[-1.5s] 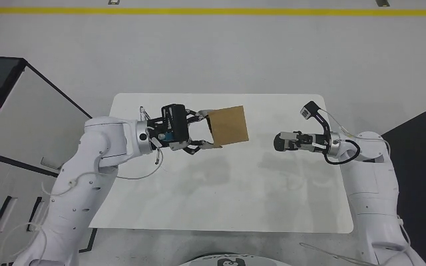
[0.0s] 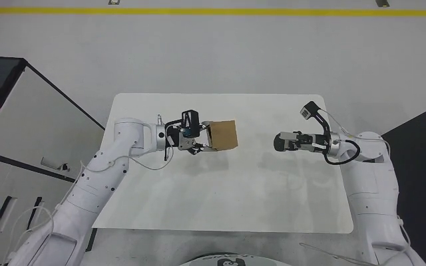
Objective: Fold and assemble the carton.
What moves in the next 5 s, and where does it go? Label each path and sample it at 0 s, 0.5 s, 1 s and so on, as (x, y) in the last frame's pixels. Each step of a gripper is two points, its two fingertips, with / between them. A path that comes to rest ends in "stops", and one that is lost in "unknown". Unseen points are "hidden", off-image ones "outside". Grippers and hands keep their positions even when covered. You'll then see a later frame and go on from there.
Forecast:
brown cardboard box: (222, 136) (222, 143) (222, 148) (225, 148) (223, 148) (225, 149) (226, 150) (222, 147) (219, 144) stops
robot's left gripper: (216, 125)/(217, 148) (216, 135)/(216, 156) (218, 138)/(219, 158) (219, 138)/(219, 157) (218, 138)/(219, 157) (219, 140)/(221, 158) (220, 141)/(221, 158) (215, 133)/(218, 163) (212, 131)/(216, 162) (211, 129)/(216, 160) (206, 124)/(214, 154)

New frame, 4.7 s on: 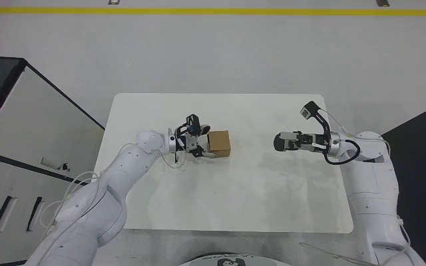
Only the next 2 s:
robot's left gripper: (209, 127)/(215, 157) (205, 123)/(214, 153) (204, 125)/(210, 156) (191, 119)/(199, 152) (173, 123)/(179, 161)

